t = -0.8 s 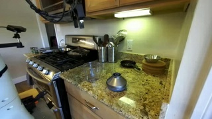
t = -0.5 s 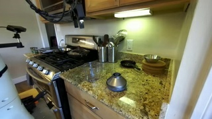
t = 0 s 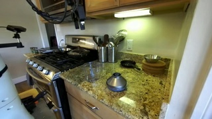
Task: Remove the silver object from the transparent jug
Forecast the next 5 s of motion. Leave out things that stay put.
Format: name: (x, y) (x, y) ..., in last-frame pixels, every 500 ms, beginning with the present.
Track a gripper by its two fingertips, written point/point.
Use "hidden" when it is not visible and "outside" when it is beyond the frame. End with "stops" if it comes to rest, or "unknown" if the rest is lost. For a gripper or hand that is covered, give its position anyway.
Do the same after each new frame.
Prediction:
small silver-grey shaft: (92, 73) (92, 73) (92, 73) (92, 73) (92, 73) (92, 73) (92, 73) (92, 73) (92, 72) (93, 69) (93, 62)
gripper: (83, 29)/(78, 29) (91, 39)/(86, 37) (96, 49)/(91, 47) (97, 52)/(93, 49) (94, 59)/(89, 56) (93, 65)/(90, 63) (93, 68)/(90, 67) (92, 69)/(91, 68) (92, 68)/(91, 68) (93, 66)/(93, 65) (94, 59)/(94, 58)

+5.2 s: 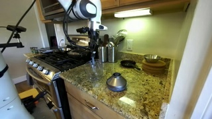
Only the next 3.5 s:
small silver-grey shaft: (93, 60) (91, 55) (91, 57) (92, 59) (89, 60) (88, 68) stops
transparent jug: (94, 70) (100, 67) (104, 63) (107, 60) stops
gripper: (94, 56)/(93, 56) (92, 51)/(91, 51) (93, 57)/(92, 57) (93, 55)/(93, 55) (90, 57)/(89, 56) (89, 66)/(88, 65) (89, 66)/(87, 65) (91, 63)/(86, 61)

